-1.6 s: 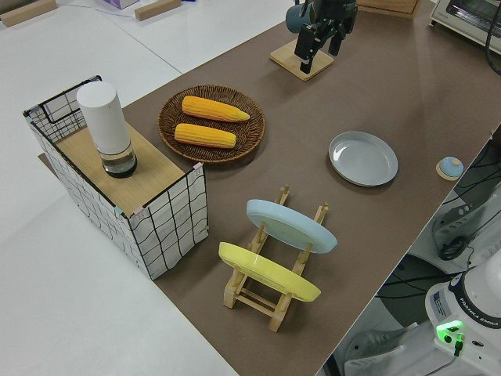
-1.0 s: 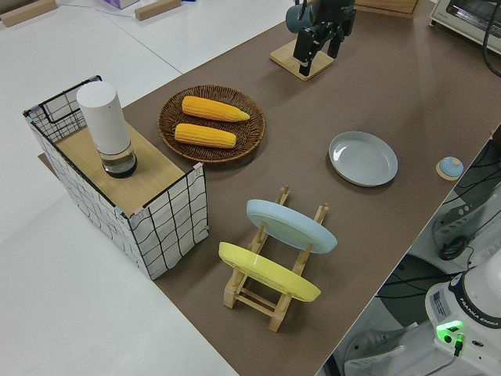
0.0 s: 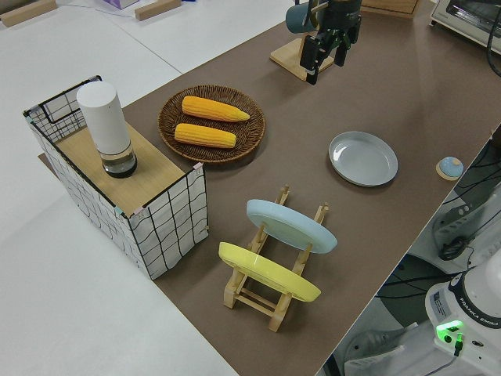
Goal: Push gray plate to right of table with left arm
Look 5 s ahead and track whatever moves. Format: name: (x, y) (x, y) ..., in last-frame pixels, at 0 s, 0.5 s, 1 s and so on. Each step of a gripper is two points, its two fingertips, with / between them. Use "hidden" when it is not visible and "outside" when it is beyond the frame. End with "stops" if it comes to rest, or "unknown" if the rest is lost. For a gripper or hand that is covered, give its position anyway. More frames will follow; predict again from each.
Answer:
gray plate: (363, 159) (363, 159) (363, 159) (363, 159) (363, 159) (363, 159) (363, 159) (365, 158) (366, 156) (367, 155) (371, 150)
black robot gripper: (312, 83)/(339, 65) (319, 106)/(346, 88) (327, 129)/(352, 111) (333, 150)/(358, 132) (334, 162)/(358, 145) (333, 170)/(358, 153) (332, 175)/(356, 159) (337, 173)/(352, 163) (343, 170)/(347, 166) (345, 169)/(348, 166) (351, 166)/(354, 163)

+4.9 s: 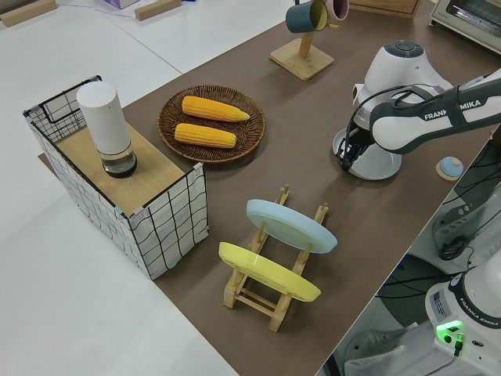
gray plate: (367, 154) (382, 142) (398, 131) (410, 118) (420, 105) (430, 91) (433, 85) (435, 81) stops
black robot gripper: (345, 168)/(348, 165) (365, 159)/(368, 156) (385, 149)/(388, 146) (401, 138)/(403, 134) (414, 124)/(415, 121) (426, 111)/(428, 107) (431, 106)/(432, 101) (433, 103)/(435, 96) (431, 95)/(432, 87) (422, 81)/(423, 70) (412, 67)/(414, 54)

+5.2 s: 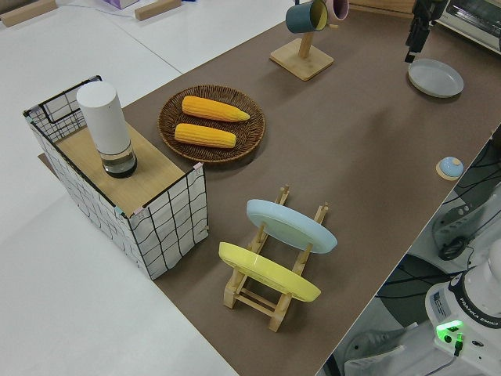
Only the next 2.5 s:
black robot gripper: (409, 62)/(410, 47) (390, 46)/(394, 30) (366, 34)/(374, 19) (336, 30)/(351, 17) (319, 38)/(339, 25) (314, 56)/(337, 40)

